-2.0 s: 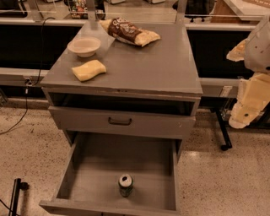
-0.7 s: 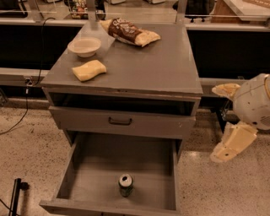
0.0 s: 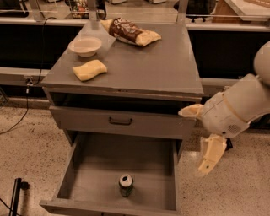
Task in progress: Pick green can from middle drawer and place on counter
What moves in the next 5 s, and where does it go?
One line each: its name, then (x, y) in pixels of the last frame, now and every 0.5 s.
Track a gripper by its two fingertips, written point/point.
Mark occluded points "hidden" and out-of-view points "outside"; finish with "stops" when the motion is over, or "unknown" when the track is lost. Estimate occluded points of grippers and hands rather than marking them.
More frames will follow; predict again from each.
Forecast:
robot gripper: (179, 113)/(200, 173) (171, 127)/(185, 185) (171, 126)/(181, 181) (171, 129)/(168, 179) (172, 127)/(162, 174) (164, 132)/(156, 181) (140, 151)/(141, 201) (136, 158)/(135, 207) (137, 156)/(132, 204) (137, 151)/(127, 196) (136, 151)/(125, 195)

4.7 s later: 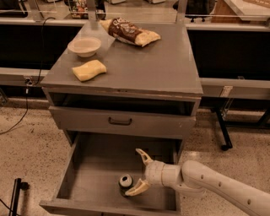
green can: (126, 186) (126, 186) (126, 186) (126, 186) (126, 186) (126, 184) (126, 183) (127, 175) (131, 167) (138, 155) (146, 143)
robot gripper: (137, 149)/(126, 194) (135, 151)/(125, 196) (133, 154)/(124, 197) (131, 155)/(123, 198) (124, 160)/(118, 194) (123, 165)/(118, 190) (121, 170)/(119, 186) (121, 162)/(119, 180) (125, 151)/(122, 170) (131, 138)/(129, 157) (140, 124)/(138, 143)

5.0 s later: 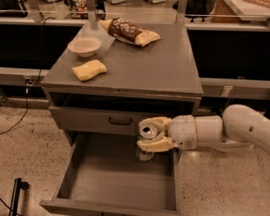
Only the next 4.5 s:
green can: (146, 143) (155, 122) (159, 98) (156, 76) (156, 67) (157, 64) (155, 65) (153, 69) (152, 71) (152, 71)
robot gripper: (140, 124)/(138, 143) (149, 102)/(146, 120) (154, 78)/(149, 95) (150, 58)/(145, 71) (151, 49)/(145, 60) (153, 46)/(147, 57) (152, 47)/(145, 58) (155, 45)/(142, 62) (167, 37)/(146, 64) (179, 27)/(155, 62)

